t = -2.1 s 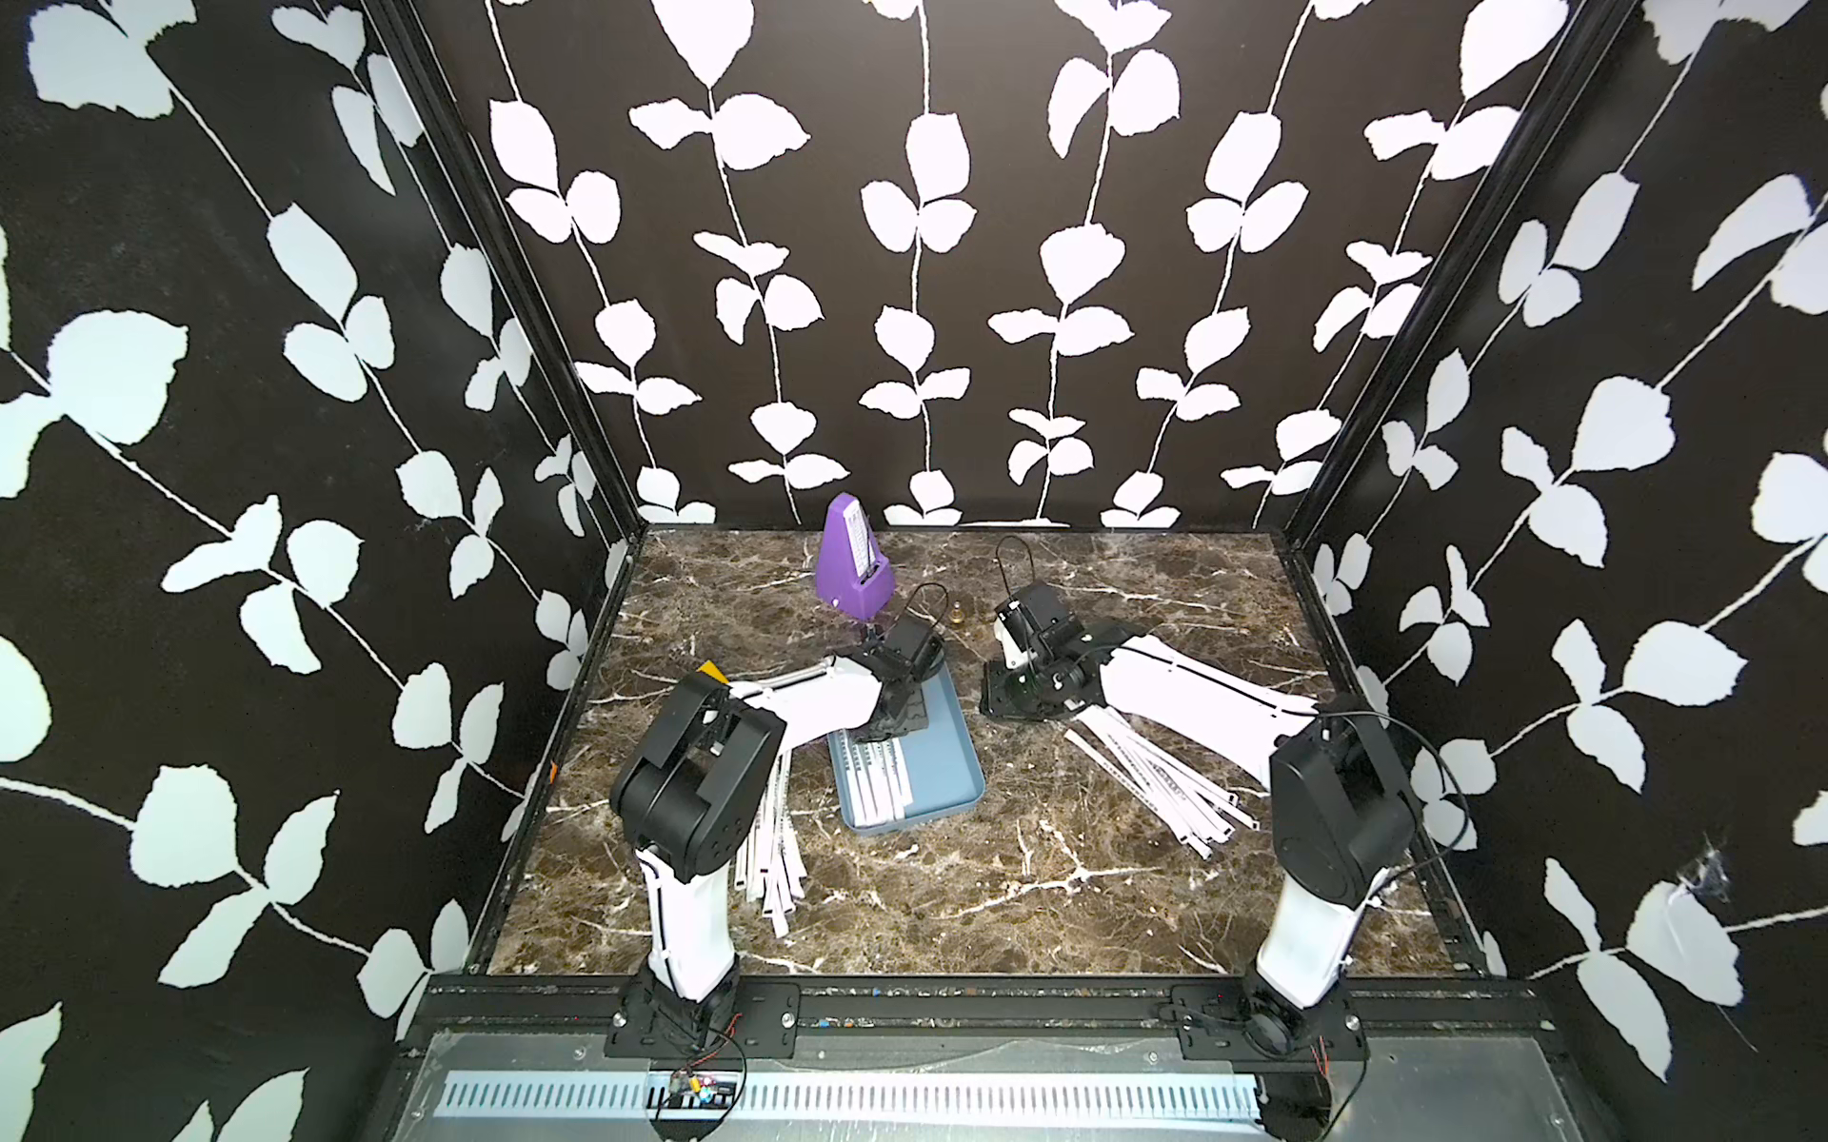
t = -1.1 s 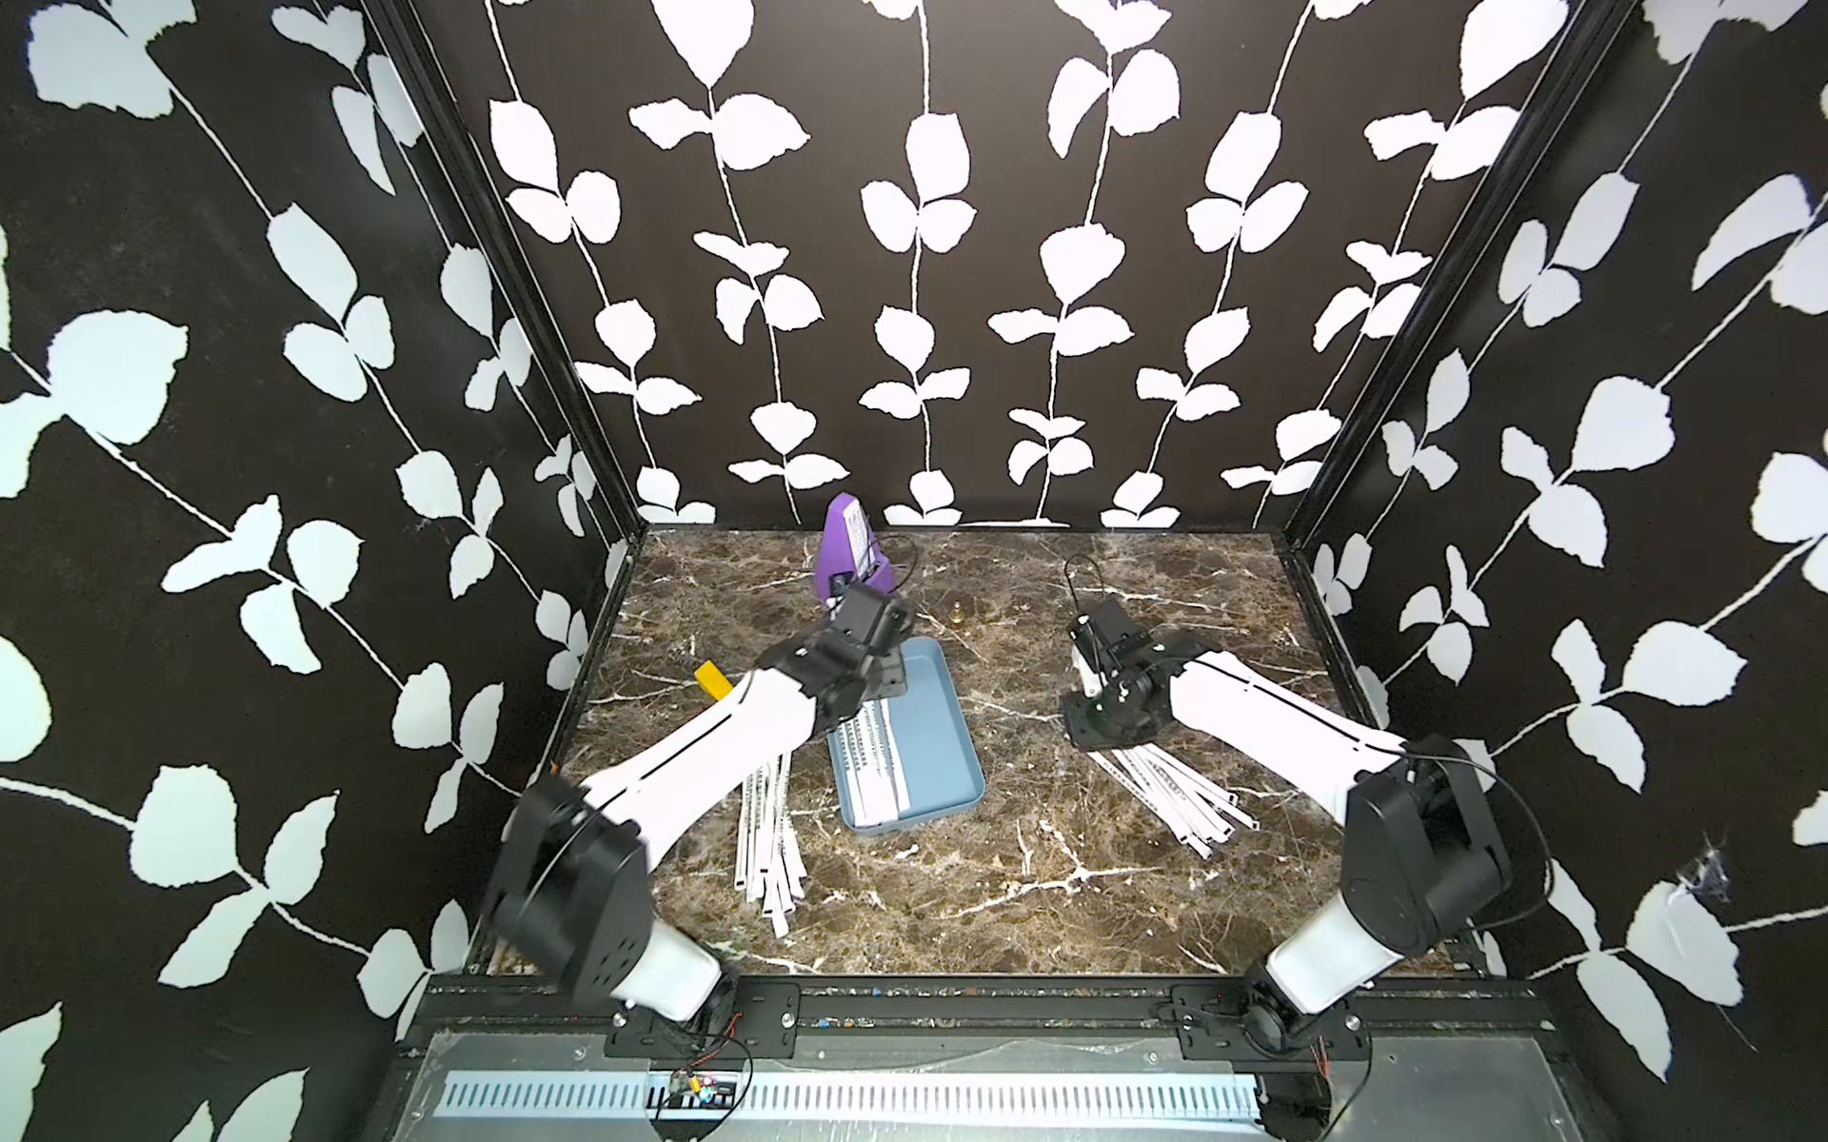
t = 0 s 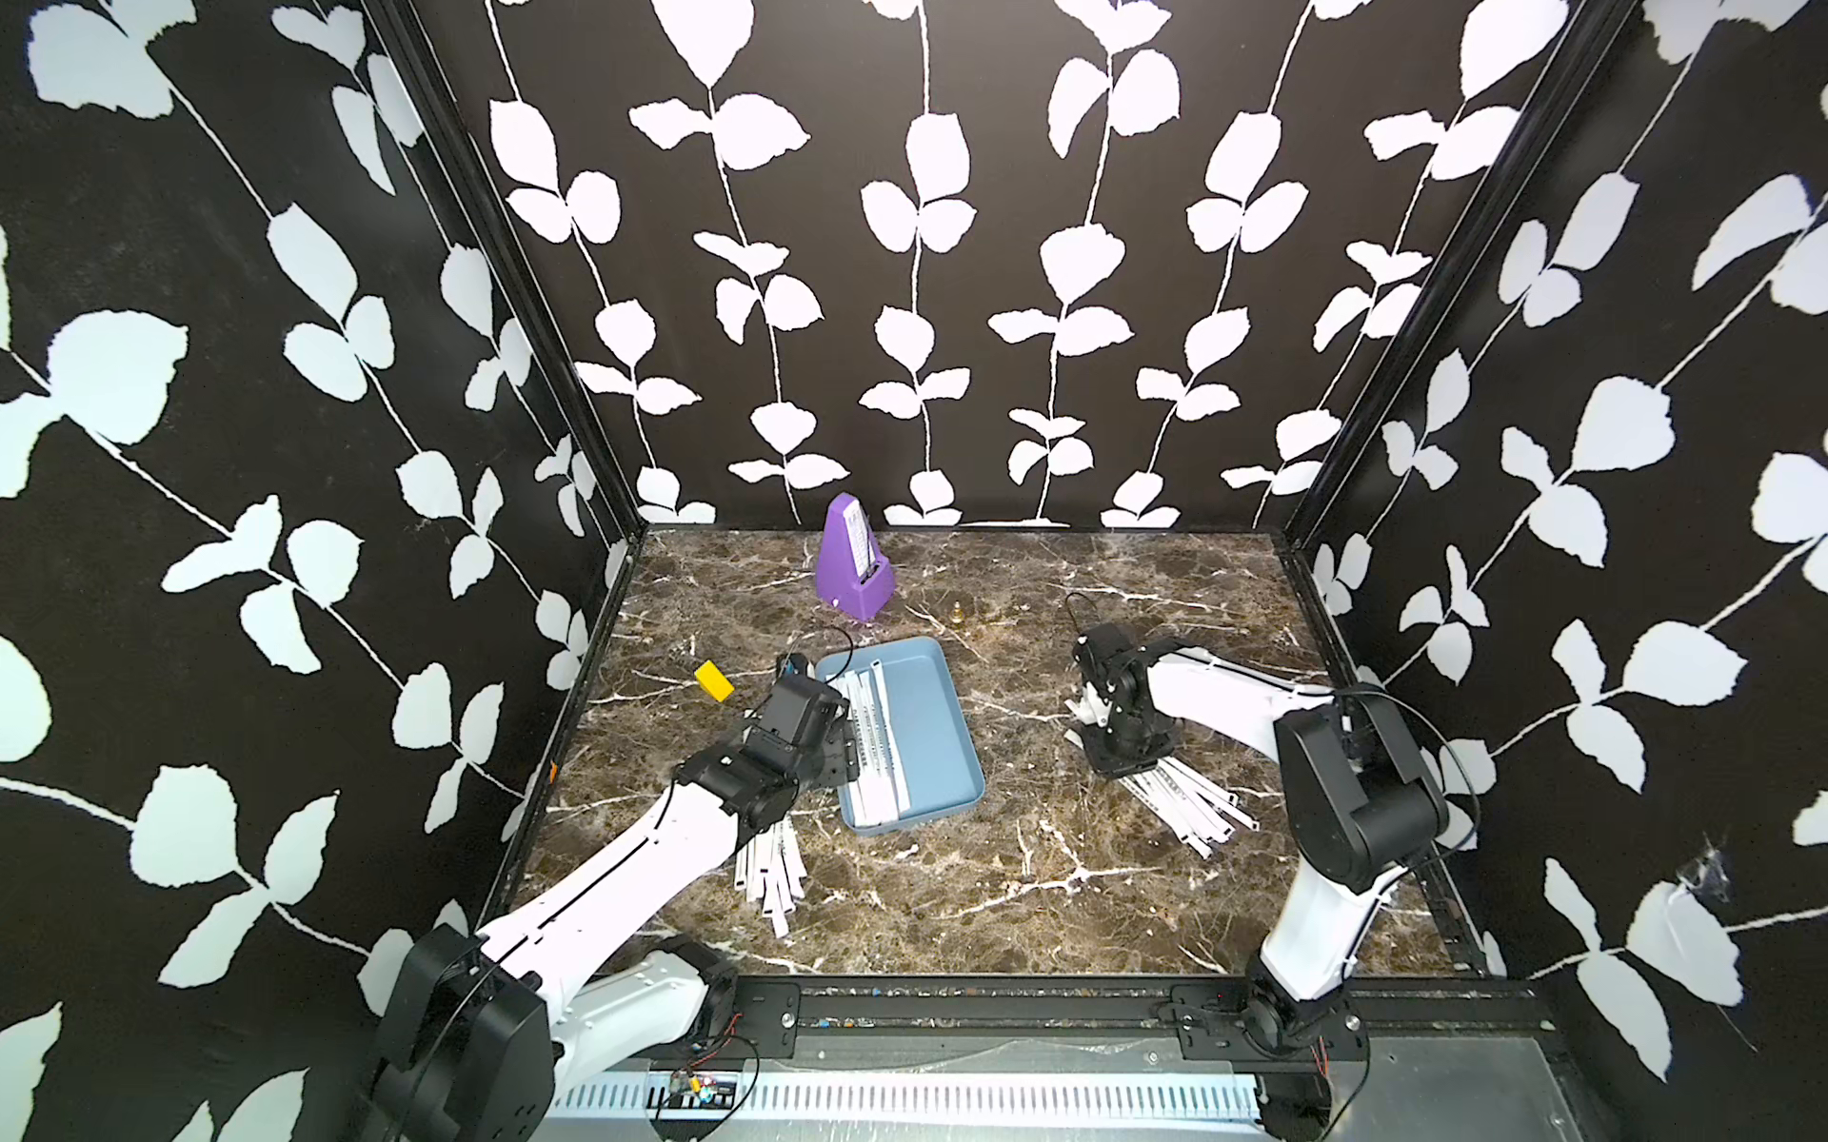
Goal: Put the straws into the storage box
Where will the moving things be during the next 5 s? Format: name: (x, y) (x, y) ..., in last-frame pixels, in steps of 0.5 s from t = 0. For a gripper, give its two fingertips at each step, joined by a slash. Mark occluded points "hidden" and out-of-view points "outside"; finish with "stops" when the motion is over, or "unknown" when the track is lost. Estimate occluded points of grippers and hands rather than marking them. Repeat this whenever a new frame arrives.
white wrapped straw: (1140, 779) (1127, 795) (1114, 811) (1120, 814) (1114, 809) (1076, 777) (954, 721) (919, 729) (904, 734) stops
robot's left gripper: (794, 746)/(849, 740) (797, 748)/(851, 742) (796, 753)/(850, 746) (798, 757)/(851, 751) (797, 765)/(849, 758) (796, 764)/(849, 757) (802, 764)/(848, 754) (827, 766)/(867, 758) (833, 777)/(870, 769) stops
robot's right gripper: (1109, 776)/(1120, 773) (1077, 773)/(1087, 772) (1092, 800)/(1110, 799) (1113, 811)/(1131, 809) (1114, 823)/(1124, 822) (1092, 807)/(1094, 807) (928, 706)/(928, 706) (914, 736)/(914, 736) (908, 747)/(909, 747) stops

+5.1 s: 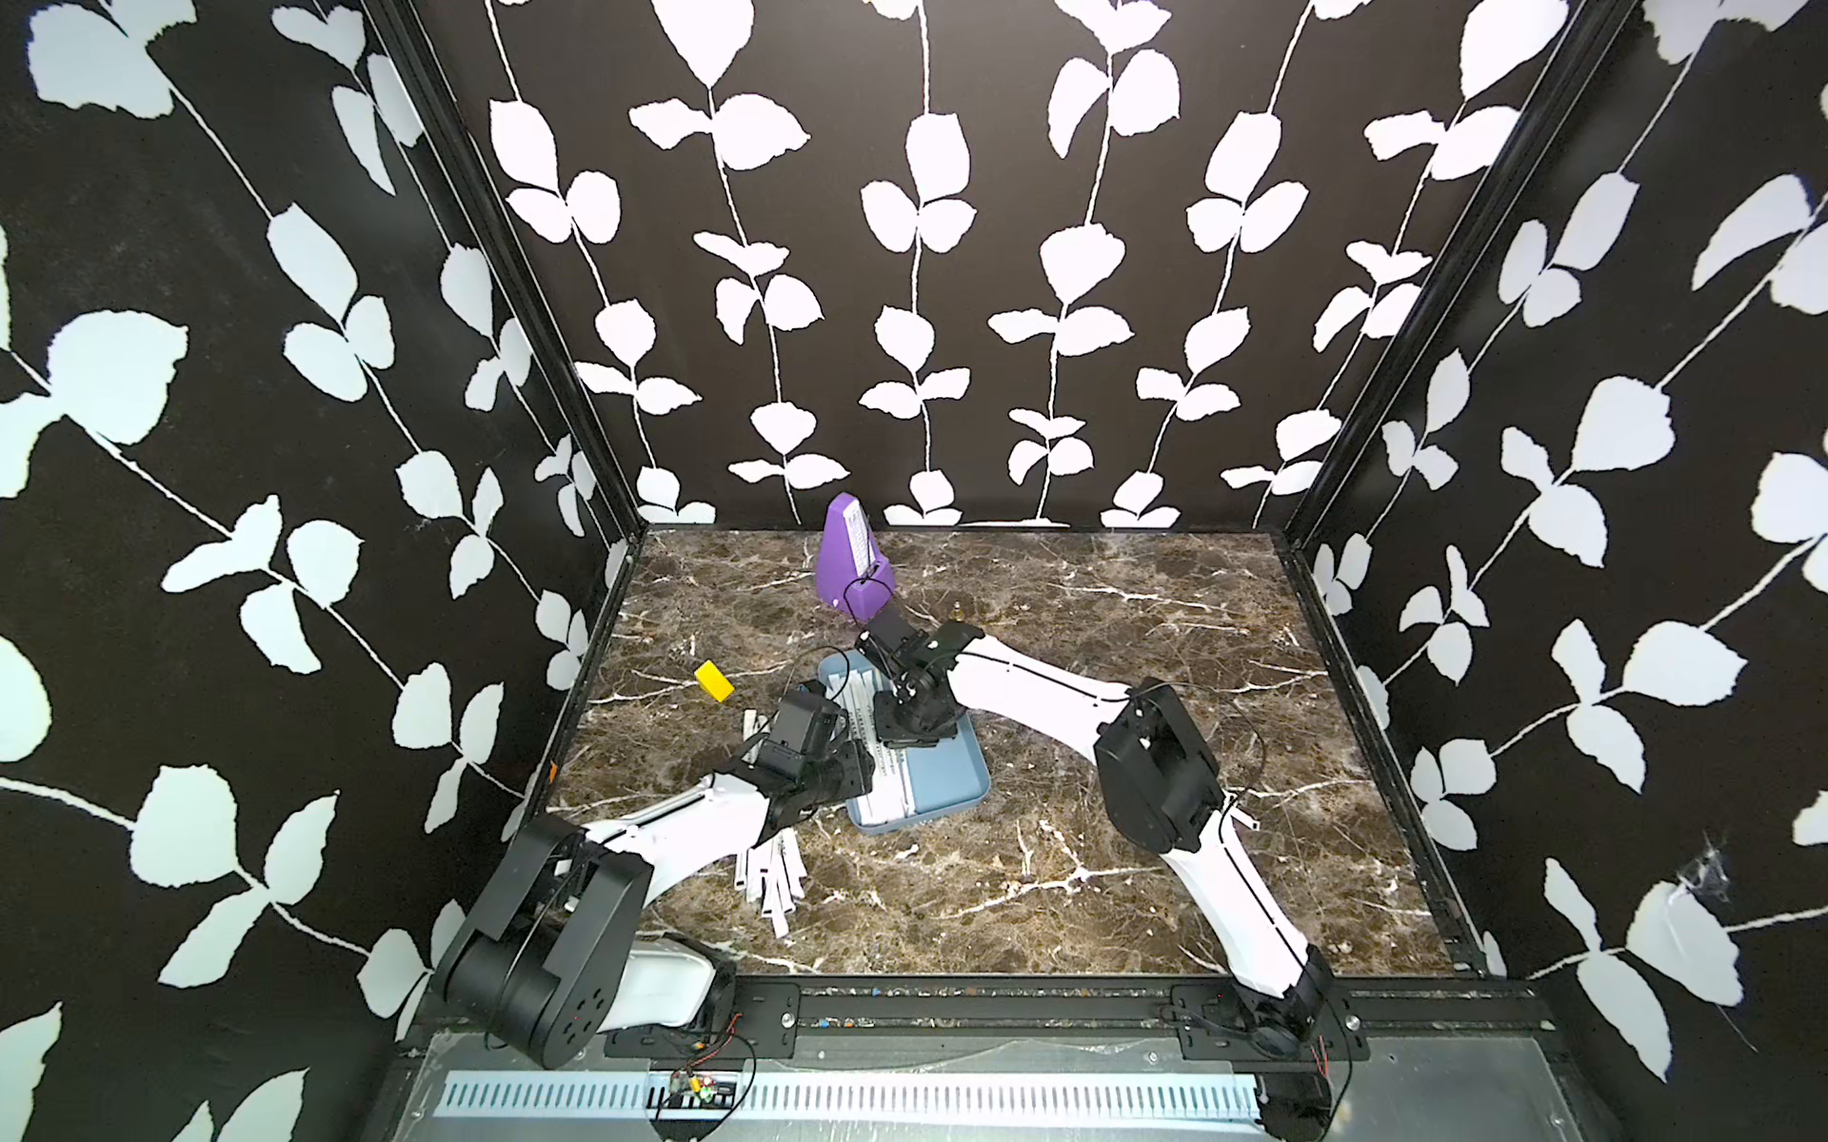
white wrapped straw: hidden hidden (1125, 777) (1115, 780) (1088, 791) (1088, 791) (1088, 791) (1057, 769) (974, 717) (920, 684) (909, 675)
robot's left gripper: (844, 772)/(874, 765) (817, 732)/(862, 725) (865, 744)/(910, 745) (870, 747)/(916, 749) (870, 733)/(917, 736) (859, 742)/(906, 745) (854, 747)/(901, 750) (849, 741)/(893, 741) (879, 723)/(916, 720) (913, 685)/(930, 682) (902, 661)/(909, 658)
robot's right gripper: (893, 744)/(904, 743) (1032, 711)/(1055, 711) (1114, 767)/(1134, 765) (1095, 780)/(1115, 778) (1115, 754)/(1149, 756) (1099, 784)/(1132, 782) (1091, 811)/(1121, 804) (1092, 806)/(1094, 806) (971, 743)/(971, 743) (918, 711)/(918, 711) (910, 709)/(910, 709)

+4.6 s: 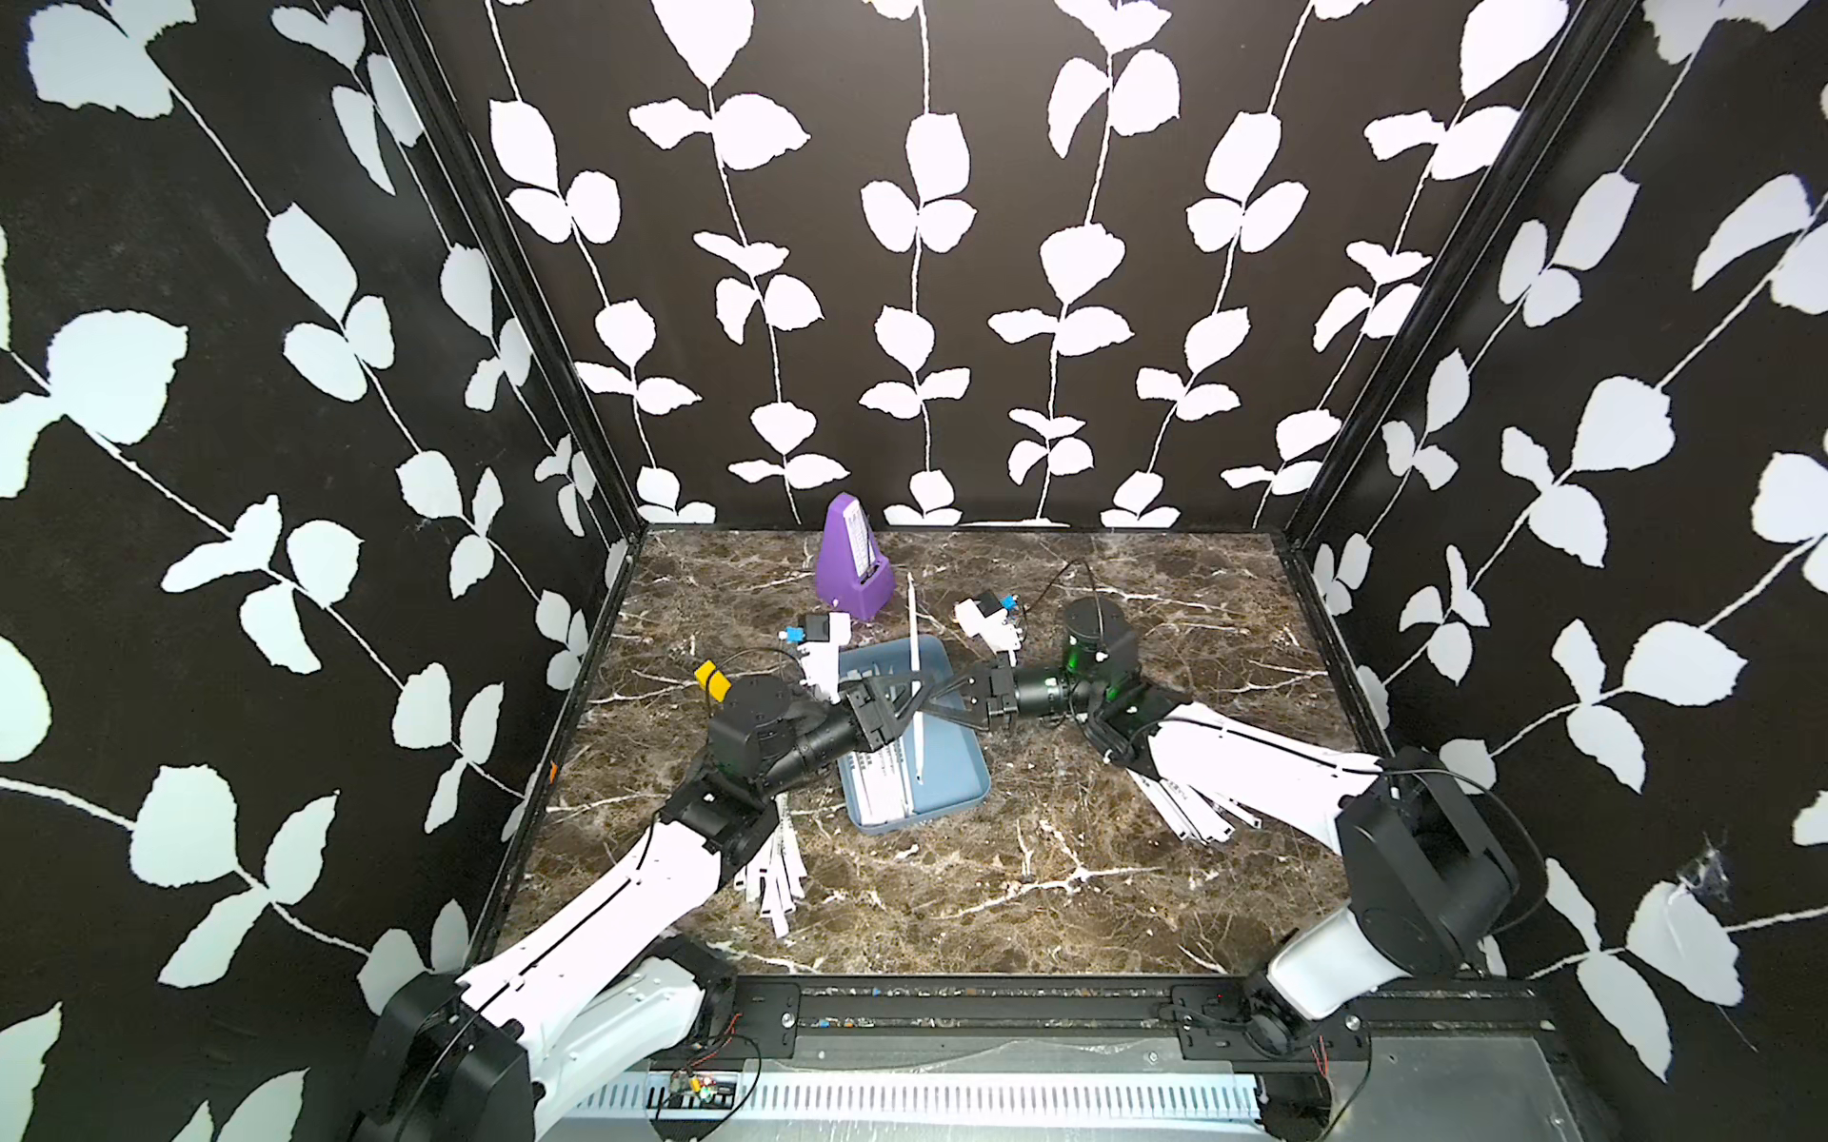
white wrapped straw: (914, 679) (908, 674) (905, 677) (912, 678) (918, 679) (913, 709) (911, 727) stops
robot's left gripper: (917, 682)/(932, 680) (904, 663)/(910, 660) (914, 668)/(918, 667) (915, 674)/(915, 674) (903, 663)/(904, 662) (910, 703)/(911, 703) (907, 718)/(908, 718) (909, 716)/(910, 716) (903, 717)/(913, 715) (898, 713)/(914, 711) (819, 692)/(845, 688)
robot's right gripper: (915, 709)/(915, 709) (909, 711)/(909, 711) (907, 715)/(907, 715) (908, 720)/(908, 722) (985, 675)/(991, 684) (1015, 711)/(1025, 720) (1015, 725)/(1026, 733) (1015, 728)/(1025, 736) (1014, 729)/(1025, 738) (1015, 738)/(1026, 745) (950, 733)/(959, 733)

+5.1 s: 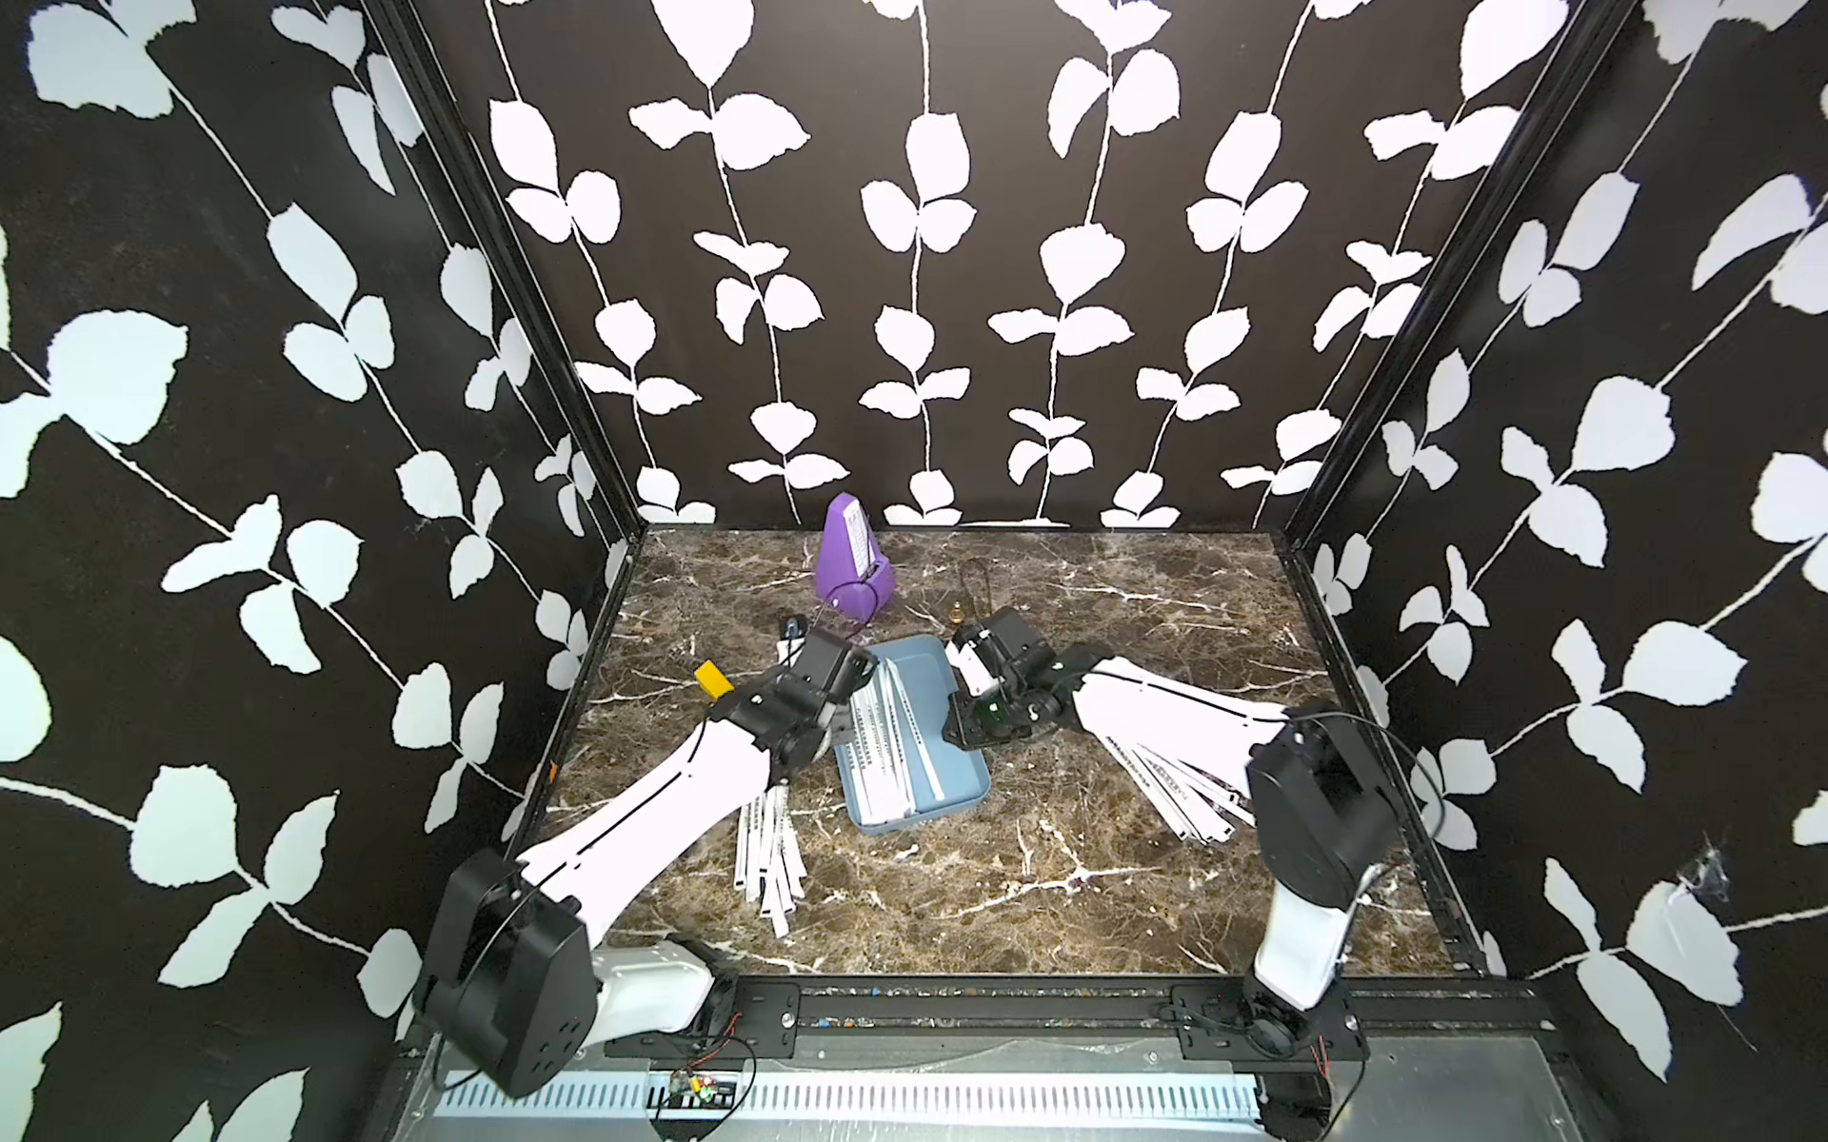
white wrapped straw: (1148, 777) (1148, 777) hidden hidden hidden (1148, 777) (1148, 777) (1144, 777) (1090, 788) stops
white wrapped straw: (1128, 768) (1128, 768) hidden hidden hidden (1128, 768) (1128, 768) (1126, 770) (1084, 785) stops
robot's left gripper: (798, 713)/(826, 709) (809, 752)/(835, 748) (814, 752)/(840, 748) (816, 751)/(840, 747) (816, 751)/(841, 746) (786, 745)/(825, 740) (791, 741)/(845, 739) (828, 742)/(877, 740) stops
robot's right gripper: (943, 737)/(953, 735) (923, 743)/(935, 740) (913, 749)/(923, 746) (908, 751)/(915, 749) (904, 756)/(911, 755) (930, 731)/(946, 729) (1128, 762)/(1144, 760) (1125, 771)/(1138, 768) (1071, 791)/(1077, 790) (1085, 796)/(1098, 791) (1086, 791)/(1095, 788)

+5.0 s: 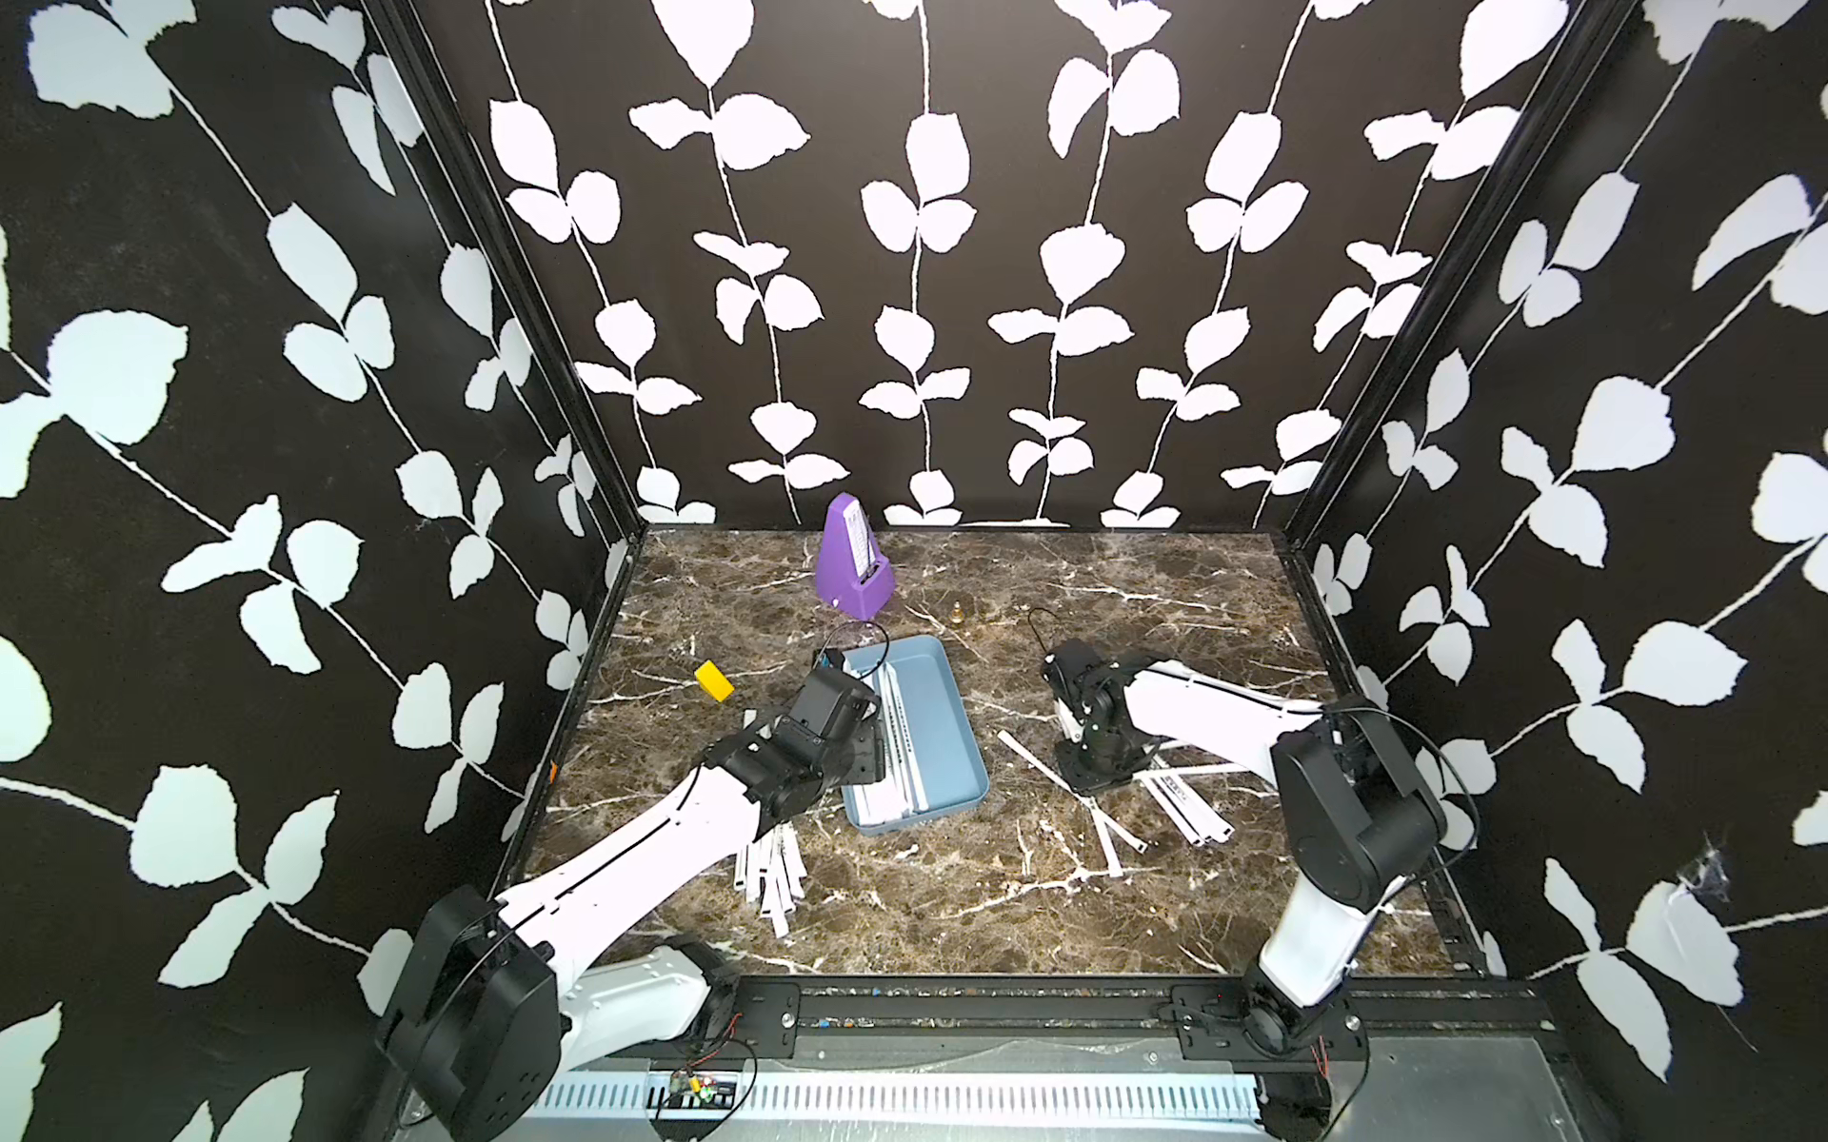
white wrapped straw: (1088, 788) (1088, 786) (1018, 745) (951, 721) (931, 725) (928, 730) stops
robot's left gripper: (830, 743)/(879, 742) (829, 747)/(877, 745) (819, 743)/(867, 741) (797, 755)/(843, 749) (796, 762)/(842, 755) (800, 759)/(845, 753) (801, 761)/(846, 755) (801, 762)/(845, 756) (798, 764)/(843, 760) (827, 763)/(870, 761) (833, 763)/(876, 760)
robot's right gripper: (1086, 791)/(1095, 788) (1084, 792)/(1089, 791) (1039, 761)/(1041, 761) (931, 712)/(931, 712) (923, 728)/(924, 728) (917, 734)/(922, 733) (913, 734)/(920, 733) (905, 733)/(913, 732) (942, 723)/(959, 719) (1059, 774)/(1081, 765) (1058, 798)/(1075, 790)

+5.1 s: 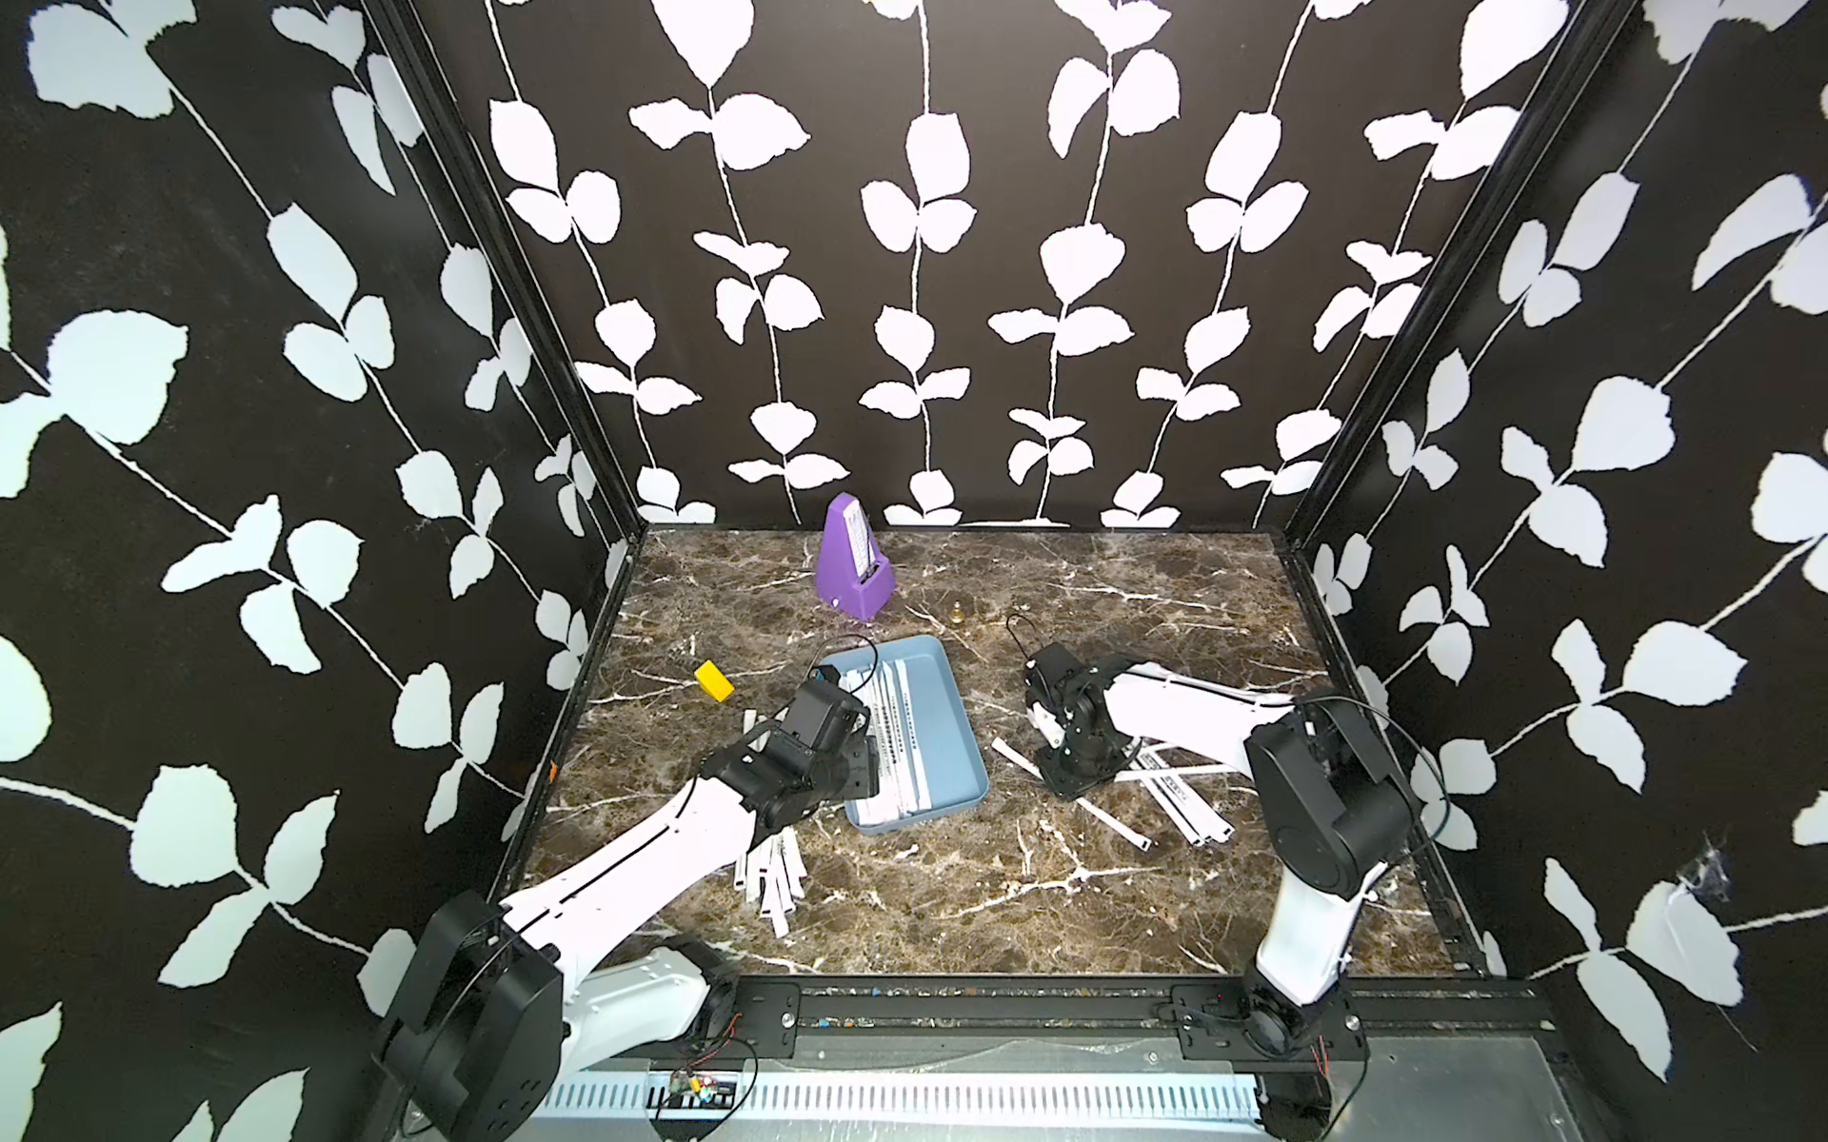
white wrapped straw: (1071, 794) (1028, 758) (955, 713) (936, 726) stops
robot's left gripper: (833, 763)/(877, 760) (827, 761)/(870, 758) (801, 759)/(845, 752) (801, 766)/(845, 759) (802, 767)/(846, 760) (792, 762)/(836, 758) (781, 792)/(798, 792) (776, 809)/(788, 809) (784, 810)/(788, 810) (787, 757)/(789, 757) (783, 811)/(792, 810)
robot's right gripper: (1061, 797)/(1074, 791) (1062, 777)/(1062, 777) (930, 700)/(930, 700) (927, 735)/(927, 735) (918, 735)/(923, 735) (938, 714)/(953, 713) (1006, 738)/(1022, 738) (995, 741)/(1010, 741) stops

